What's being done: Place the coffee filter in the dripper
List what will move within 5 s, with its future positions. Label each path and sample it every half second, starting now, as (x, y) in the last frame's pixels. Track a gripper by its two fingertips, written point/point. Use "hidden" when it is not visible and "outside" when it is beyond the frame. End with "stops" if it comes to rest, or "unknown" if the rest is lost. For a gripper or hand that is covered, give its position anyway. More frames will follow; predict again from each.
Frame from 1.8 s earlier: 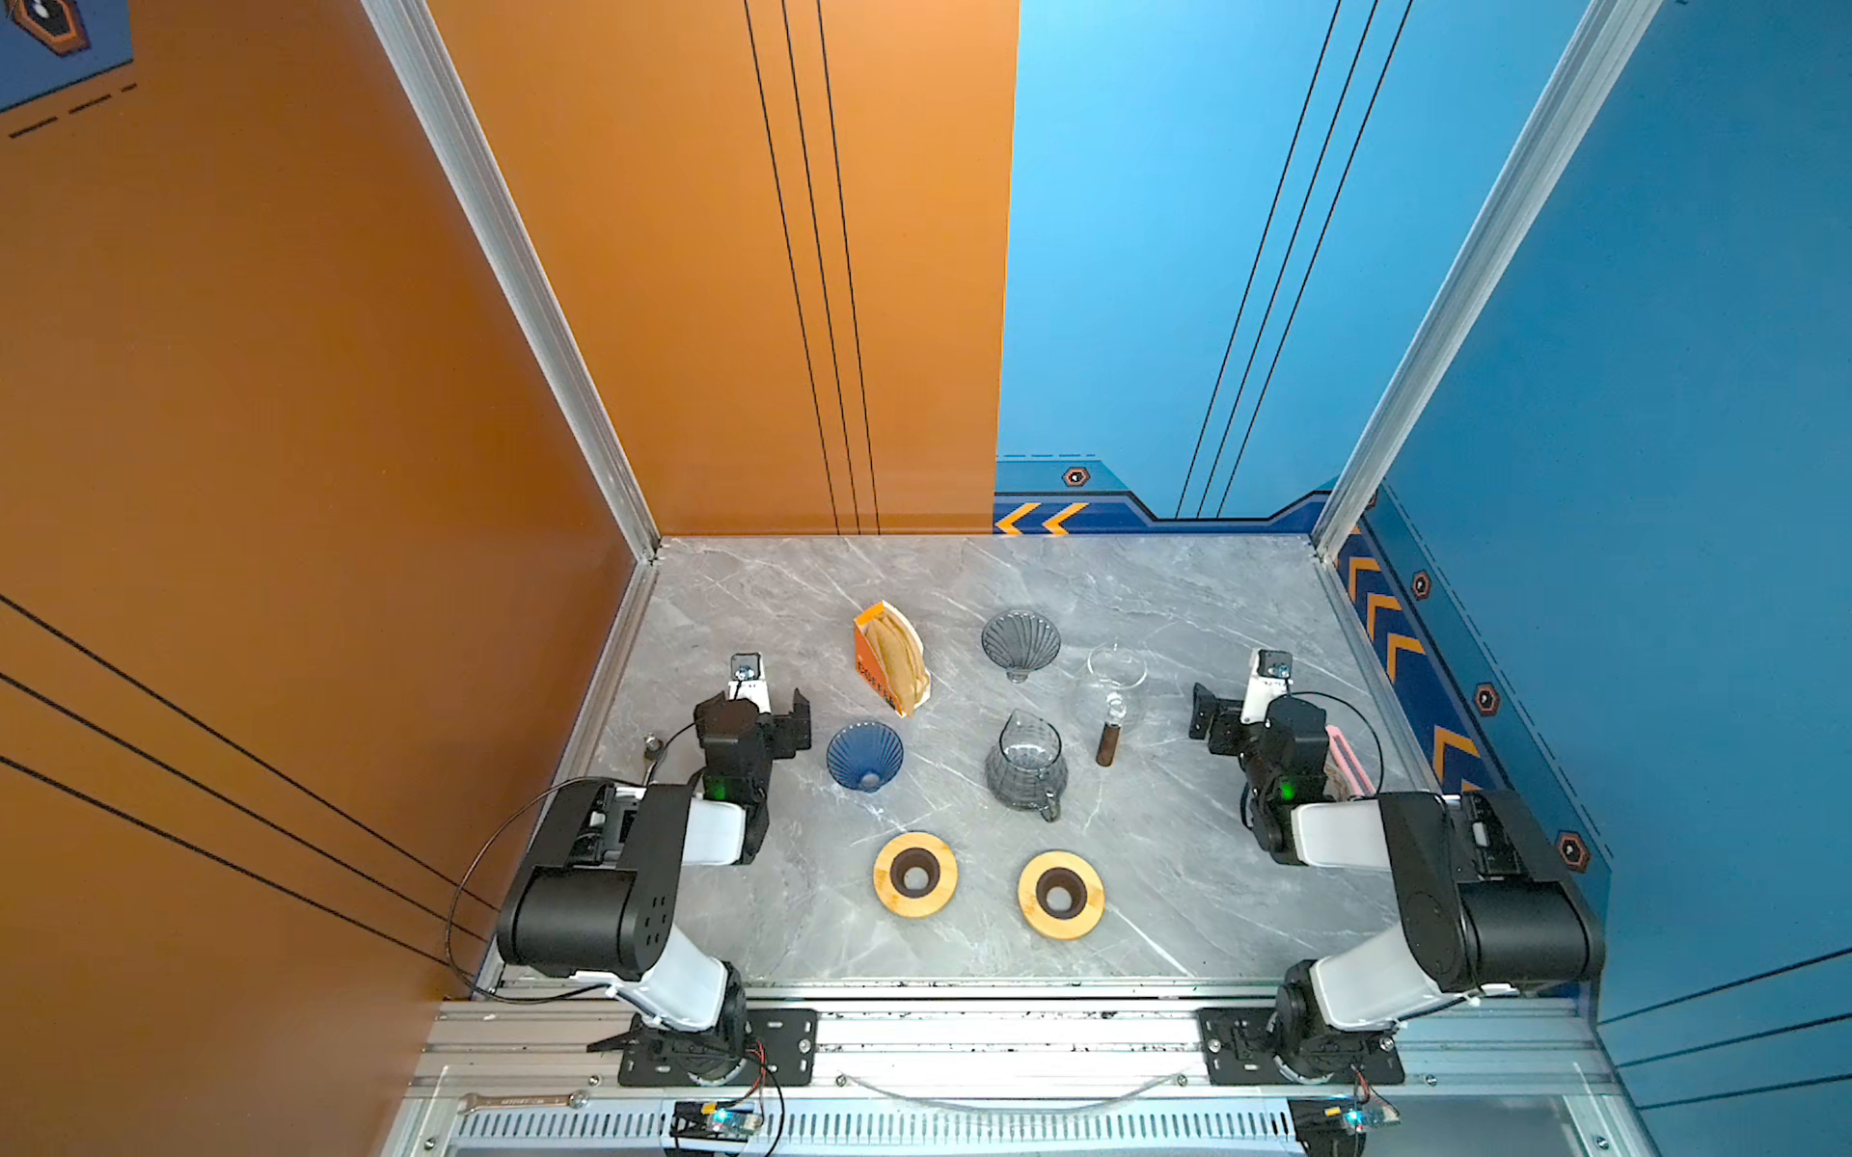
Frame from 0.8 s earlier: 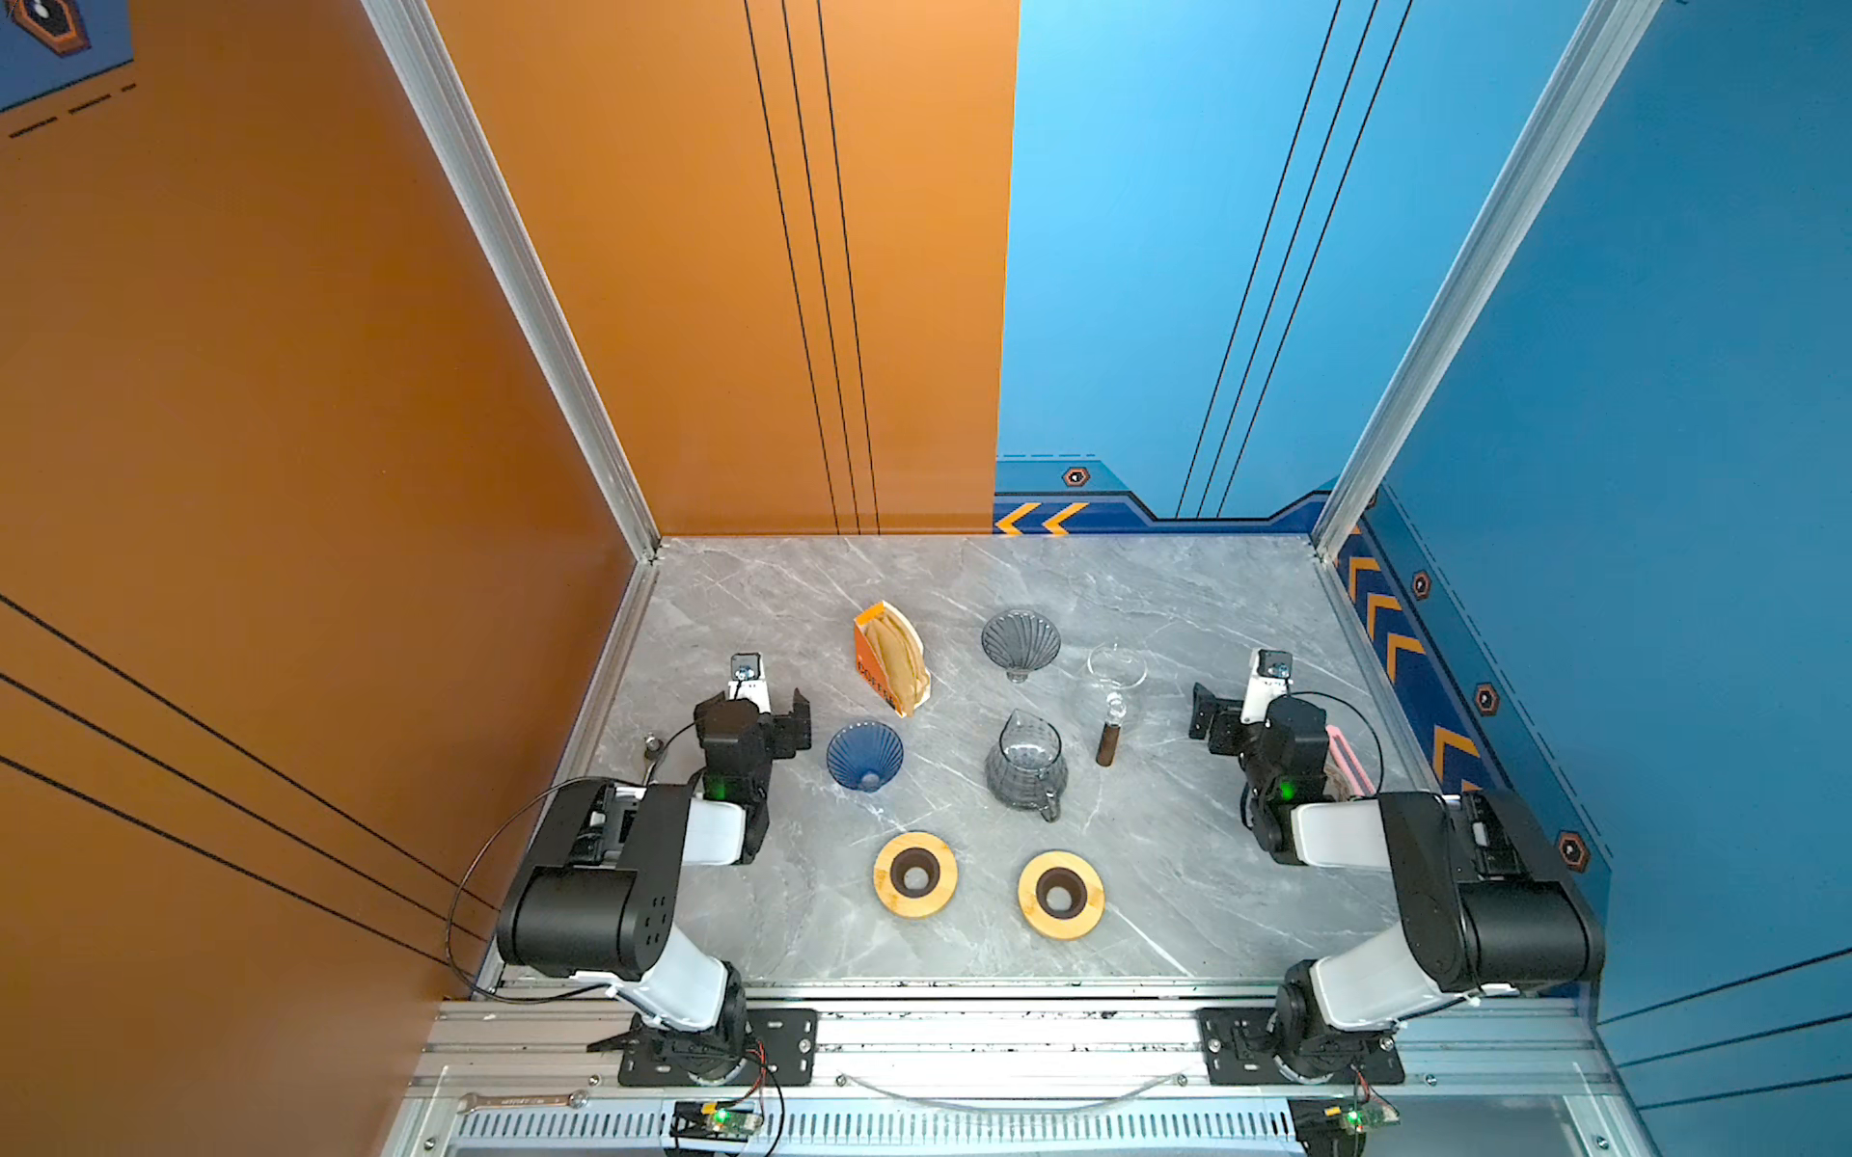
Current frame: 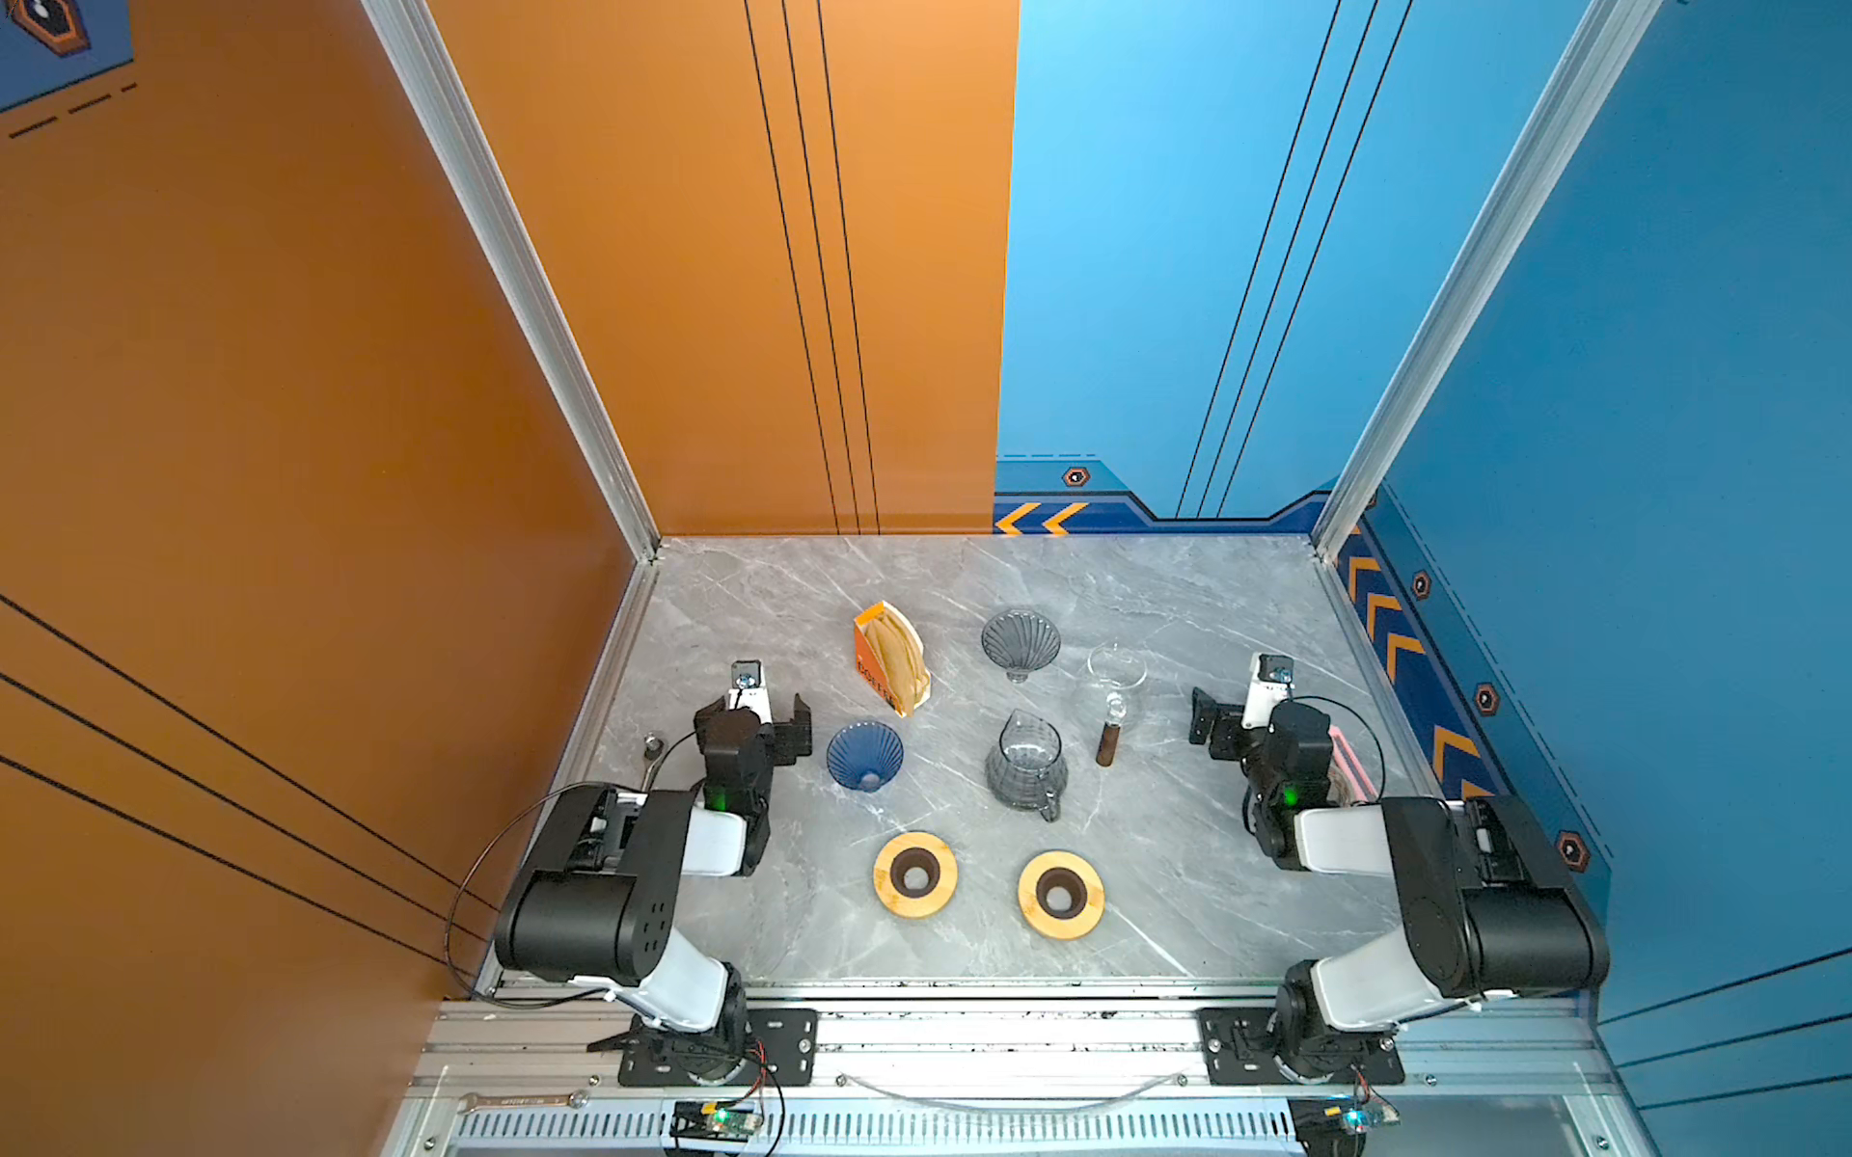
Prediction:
robot's left gripper: (727, 701)/(797, 699) (747, 635)/(824, 637) (867, 554)/(943, 575) (945, 627)/(1003, 669) (979, 672)/(1029, 728) (988, 683)/(1038, 743) stops
robot's right gripper: (1200, 692)/(1270, 698) (1219, 659)/(1294, 672) (1166, 692)/(1230, 707) (1119, 779)/(1161, 791) (1098, 854)/(1130, 861) (1093, 879)/(1116, 886) (1084, 885)/(1104, 892) (1075, 879)/(1089, 885) (1068, 889)/(1082, 893) (1070, 880)/(1079, 882) (1073, 872)/(1079, 873)

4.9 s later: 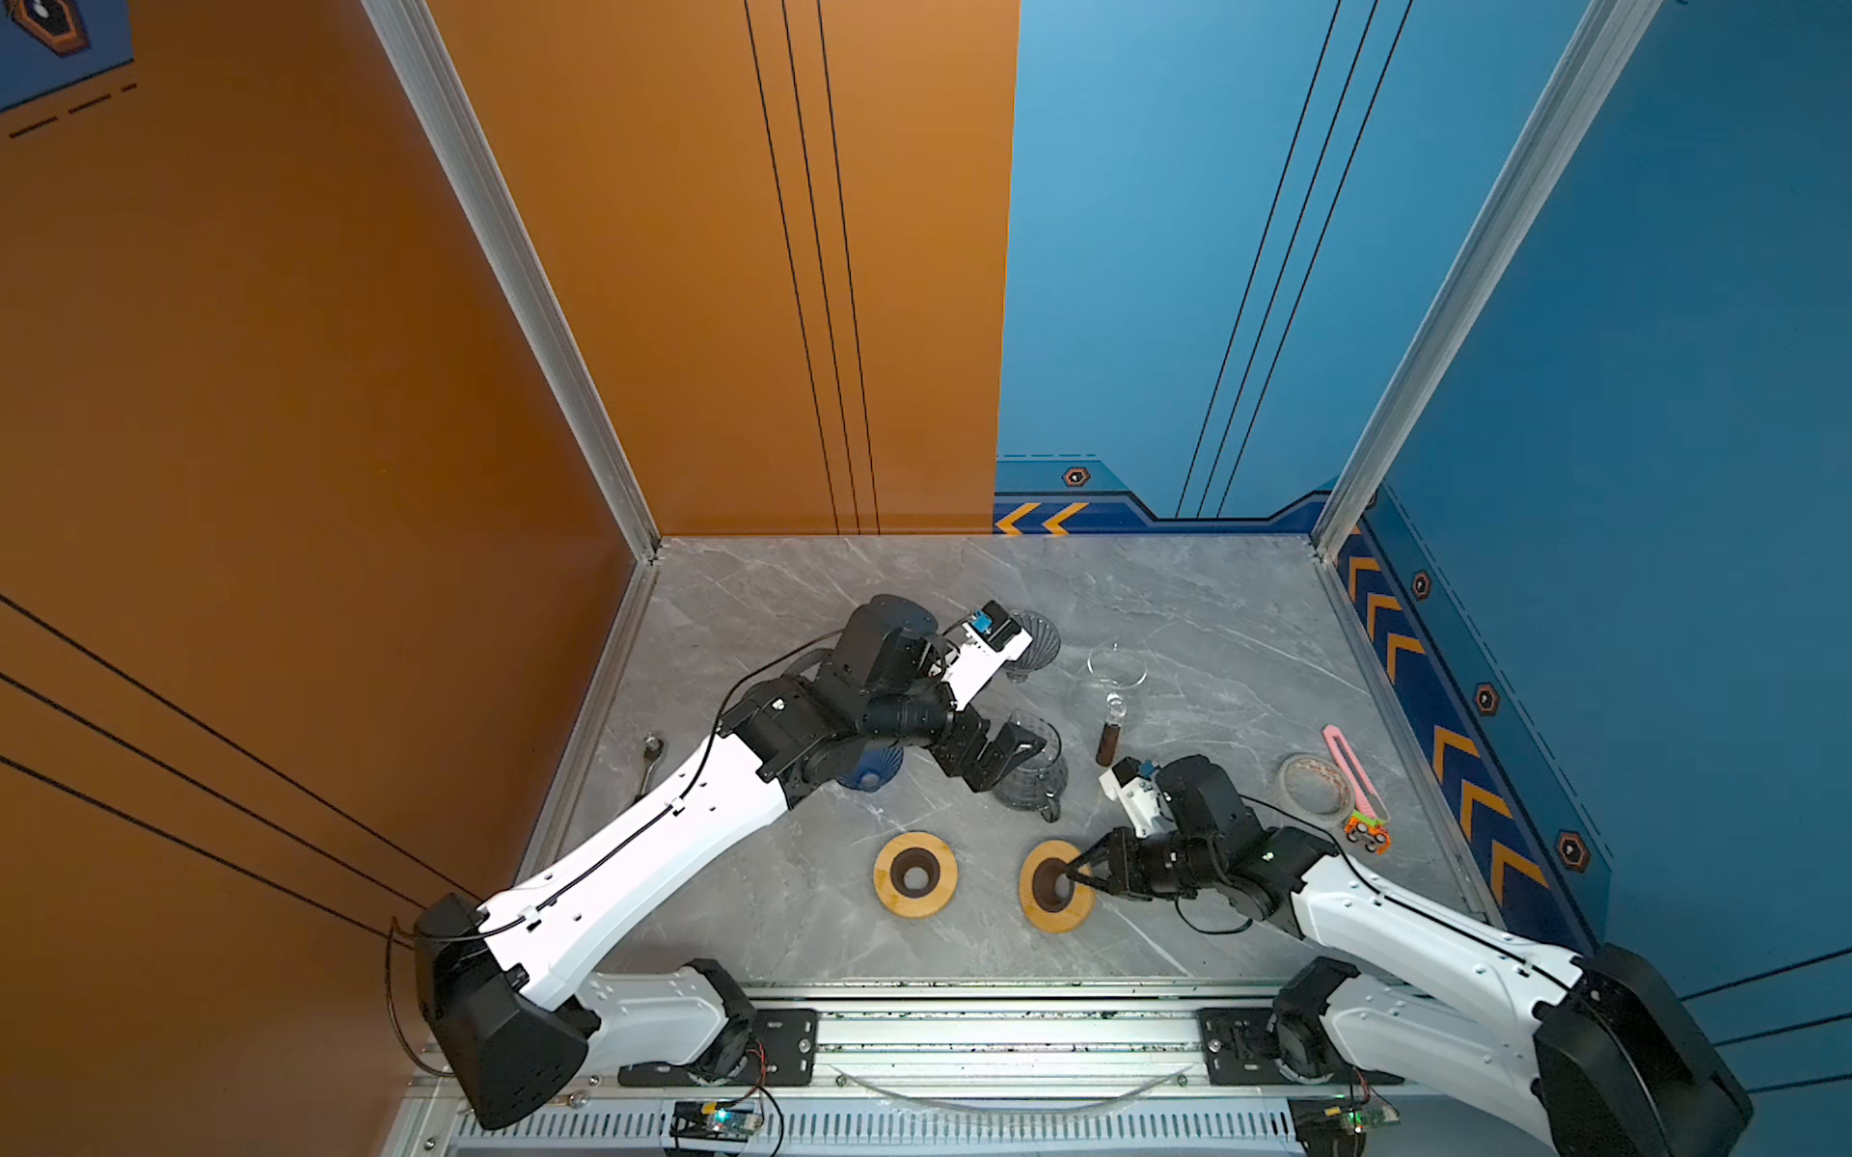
wooden ring dripper holder: (1053, 885) (1085, 868) (1118, 813) (1122, 742) (1120, 662) (1119, 639) (1118, 639) (1117, 649) stops
robot's right gripper: (1071, 873)/(1077, 874) (1100, 856)/(1107, 858) (1140, 806)/(1146, 810) (1136, 737)/(1140, 740) (1142, 655)/(1145, 659) (1139, 636)/(1141, 641) (1142, 633)/(1144, 638) (1139, 644)/(1141, 650) (1139, 651)/(1141, 658) (1145, 656)/(1148, 667) (1154, 663)/(1159, 676)

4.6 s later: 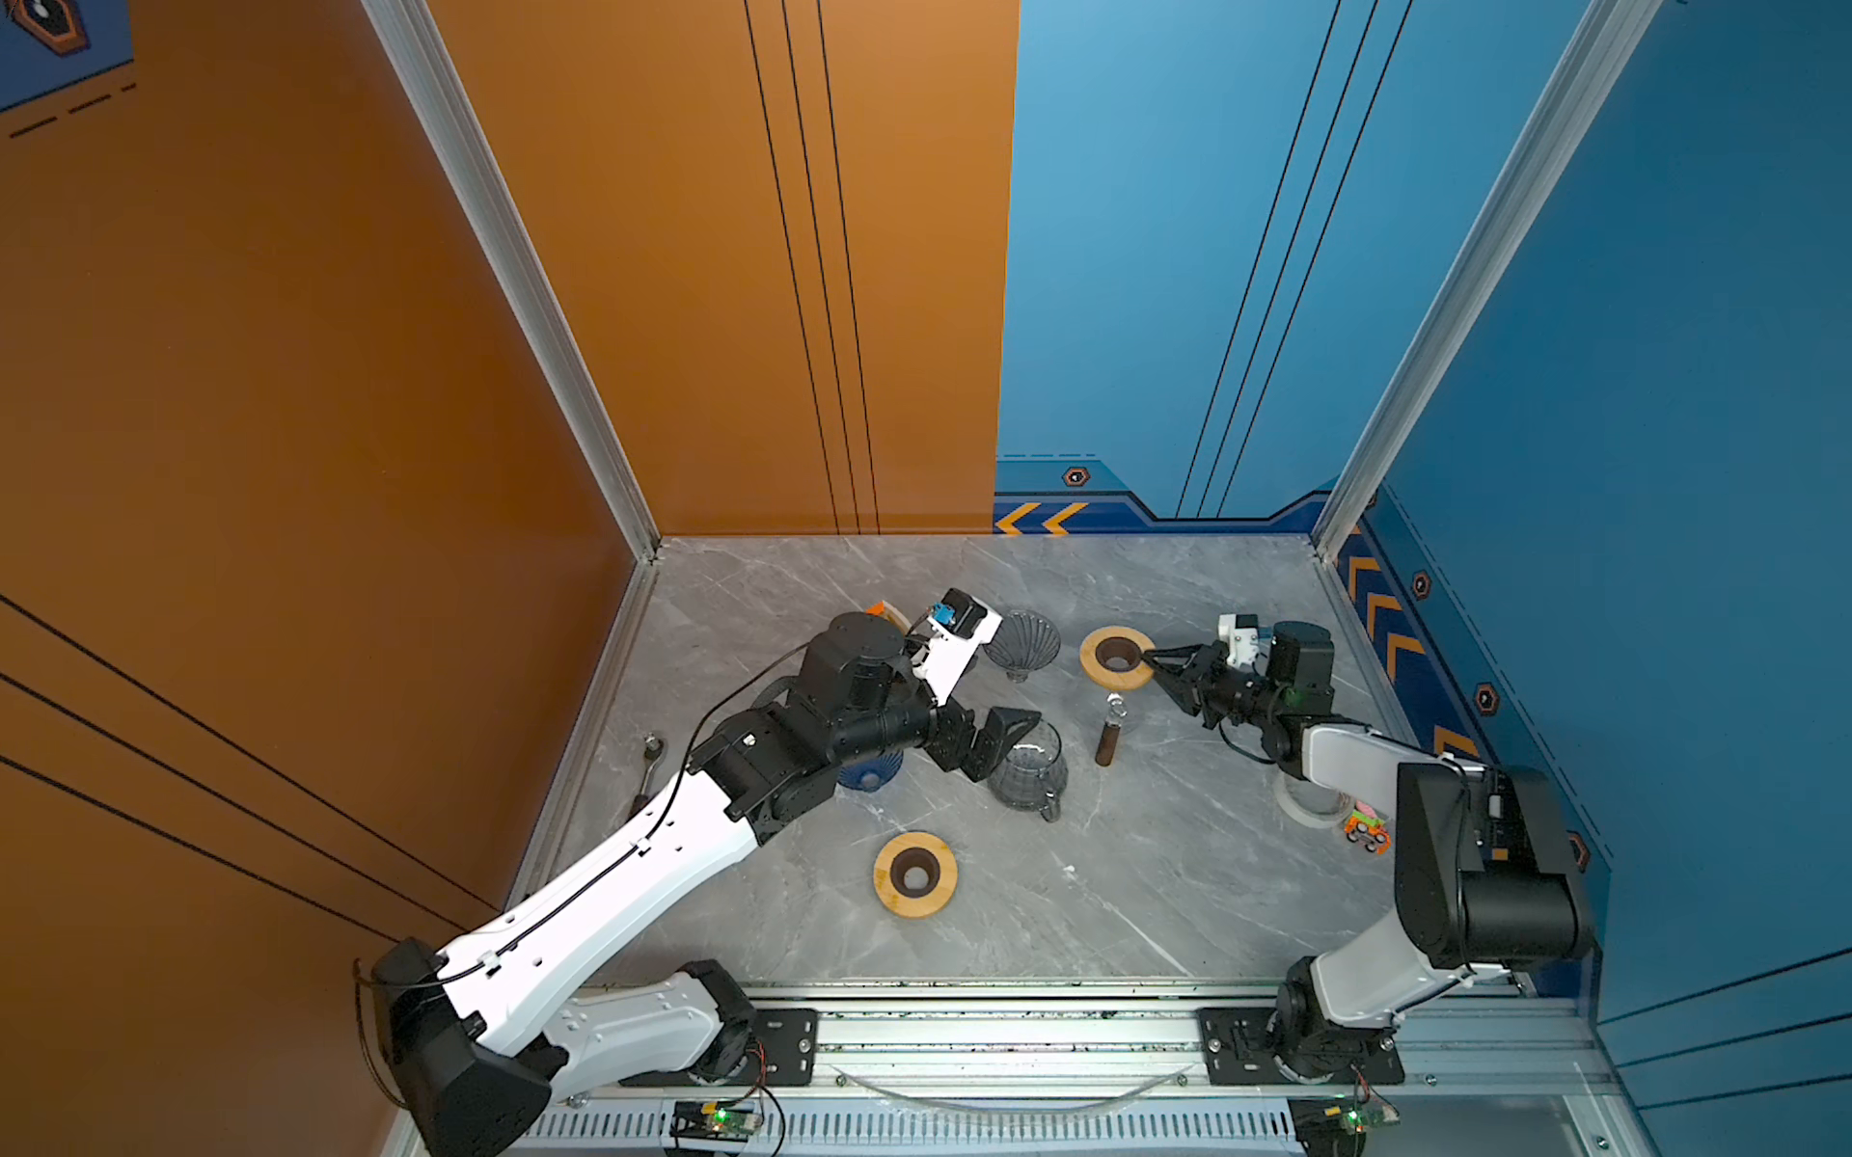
robot's left gripper: (978, 664)/(1037, 719) (978, 664)/(1037, 719) (977, 664)/(1037, 719) (977, 664)/(1037, 719) (977, 664)/(1037, 719) (977, 664)/(1037, 719) (977, 664)/(1037, 719) (970, 660)/(1031, 711) (943, 645)/(1009, 684) (862, 596)/(931, 626) (870, 592)/(935, 623)
robot's right gripper: (1146, 657)/(1149, 668) (1157, 667)/(1163, 681) (1152, 663)/(1173, 682) (1139, 661)/(1164, 680) (1137, 664)/(1159, 678) (1138, 664)/(1157, 678) (1140, 661)/(1163, 676) (1146, 659)/(1172, 670) (1059, 662)/(1086, 659) (996, 668)/(1020, 654) (994, 658)/(1015, 642)

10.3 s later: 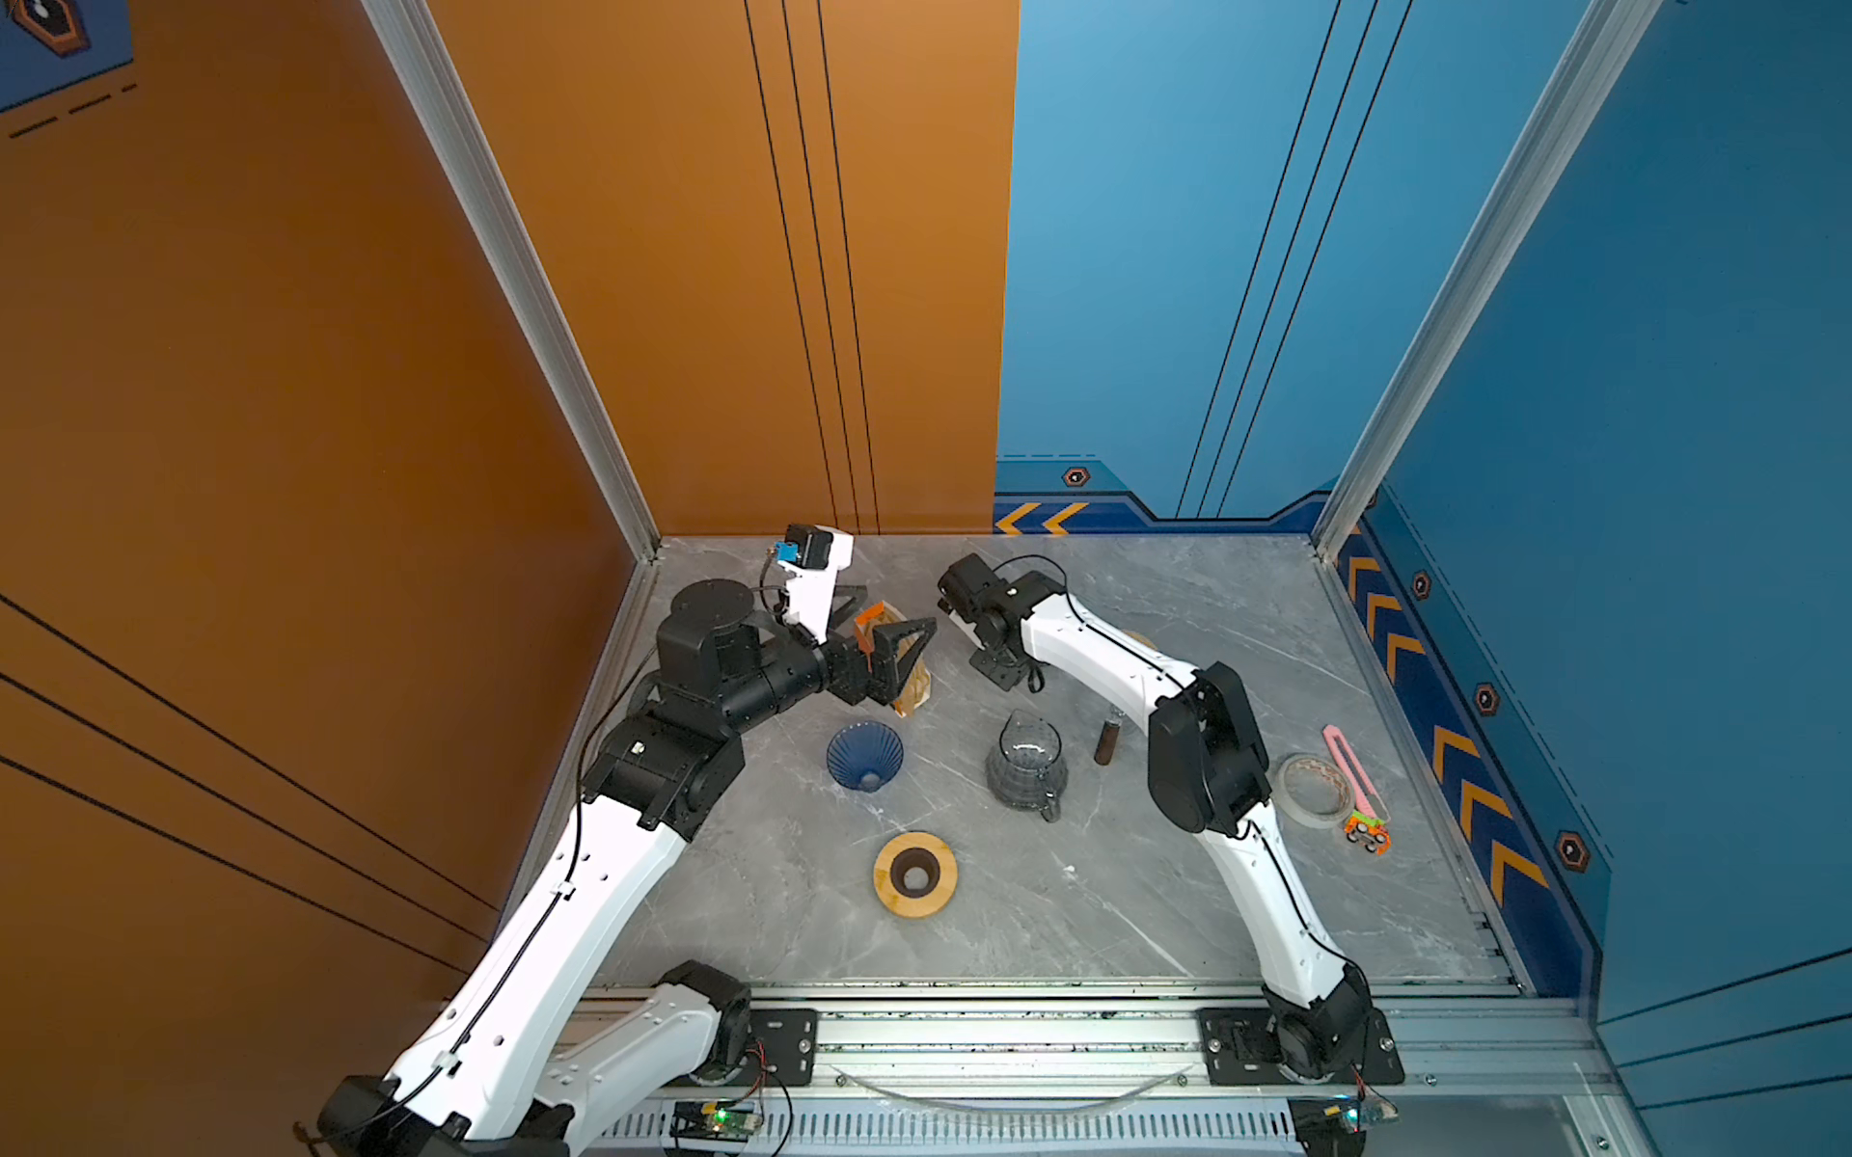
grey ribbed glass dripper: (1019, 639) (1019, 639) (1019, 639) (1019, 639) (1017, 635) (1016, 616) (1033, 602) (1050, 587) (1084, 598) (1112, 616) (1125, 625)
robot's right gripper: (1013, 662)/(1022, 650) (1014, 668)/(1023, 656) (1017, 664)/(1020, 659) (1017, 662)/(1020, 659) (1019, 648)/(1022, 645) (1012, 632)/(1014, 628) (1018, 612)/(1021, 608) (1039, 609)/(1041, 606) (1079, 625)/(1082, 621) (1115, 650)/(1118, 646) (1117, 655)/(1120, 652)

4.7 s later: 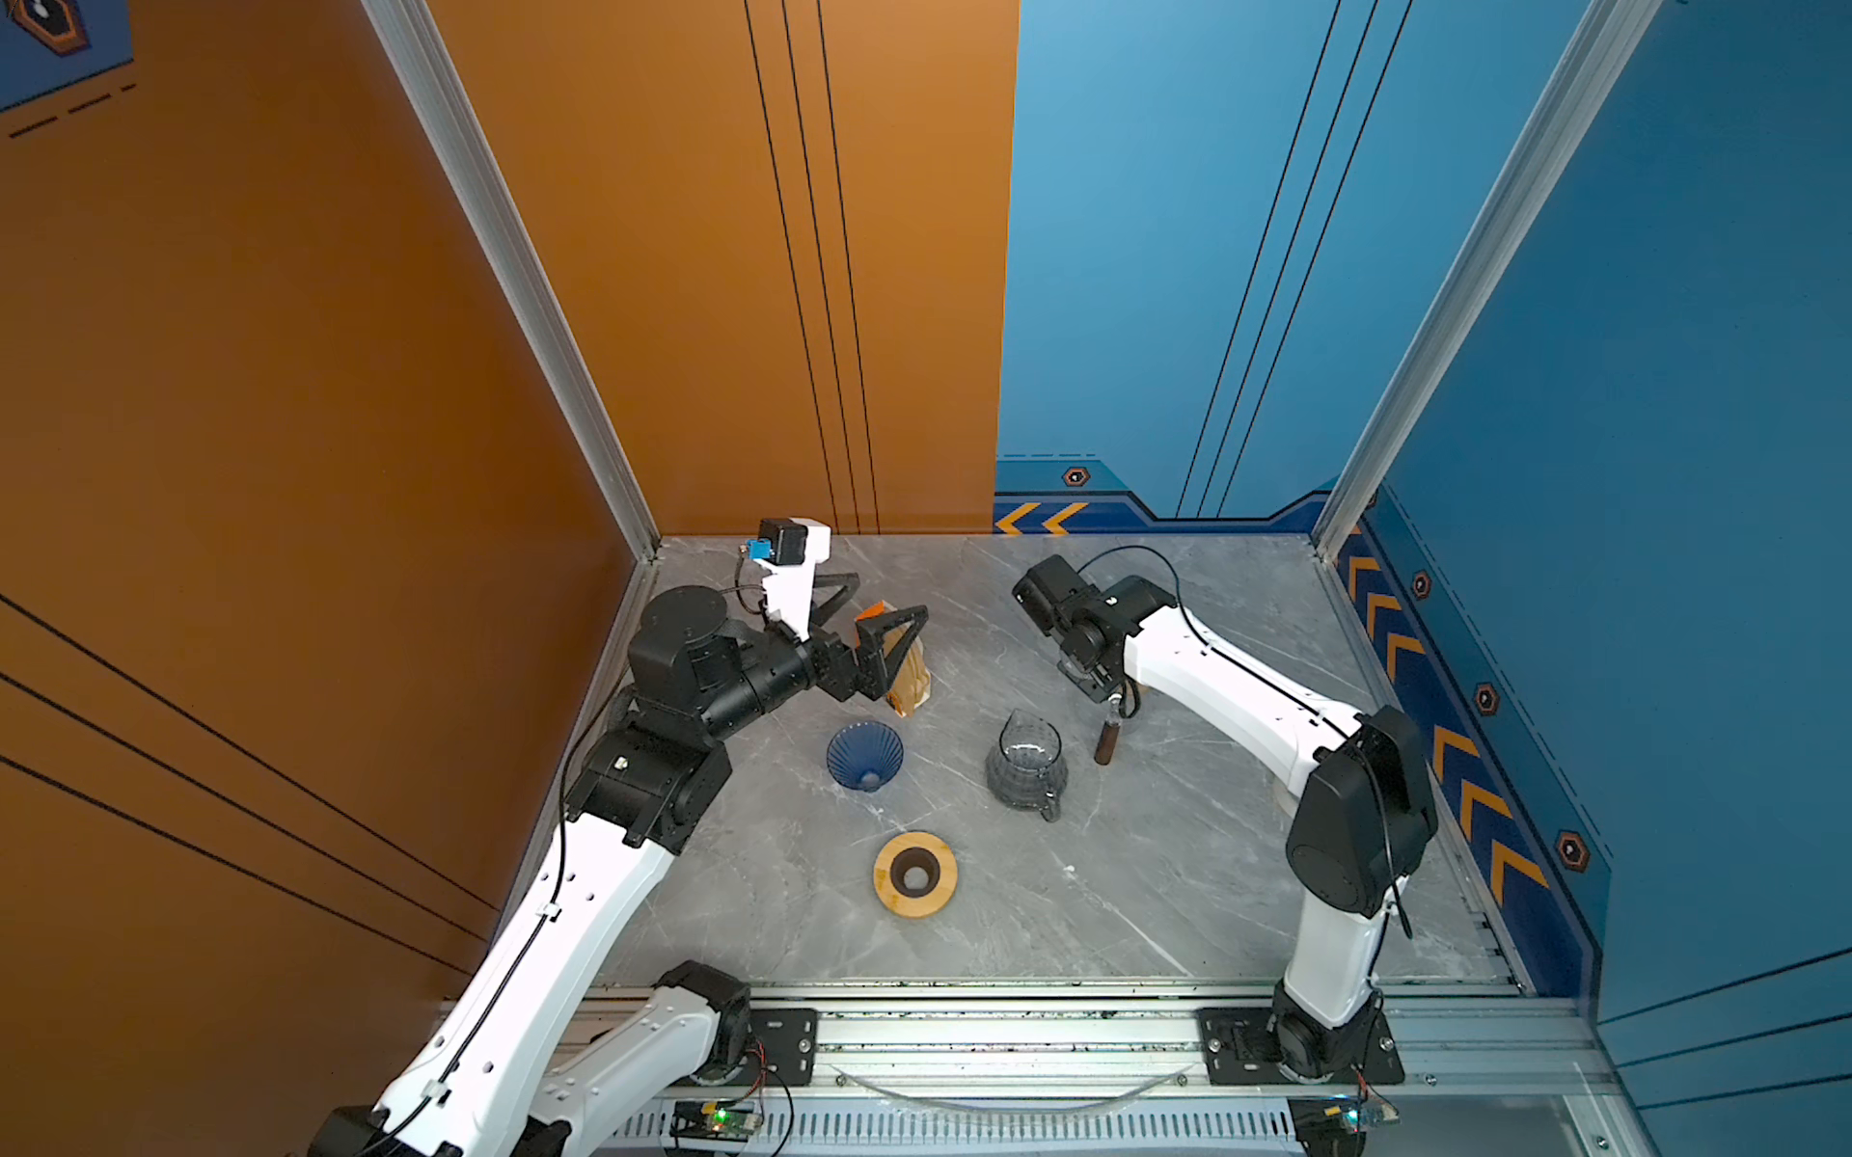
robot's left gripper: (860, 581)/(924, 613) (860, 581)/(924, 613) (859, 580)/(924, 612) (859, 580)/(924, 612) (859, 580)/(924, 612) (848, 577)/(913, 606) (810, 569)/(877, 587) stops
robot's right gripper: (1119, 655)/(1122, 651) (1115, 657)/(1119, 653) (1113, 662)/(1117, 658) (1109, 667)/(1119, 657) (1094, 662)/(1116, 641) (1068, 653)/(1097, 625) (1004, 661)/(1026, 652) (936, 673)/(947, 671) (888, 651)/(898, 652) (875, 640)/(886, 641) (875, 641)/(881, 642)

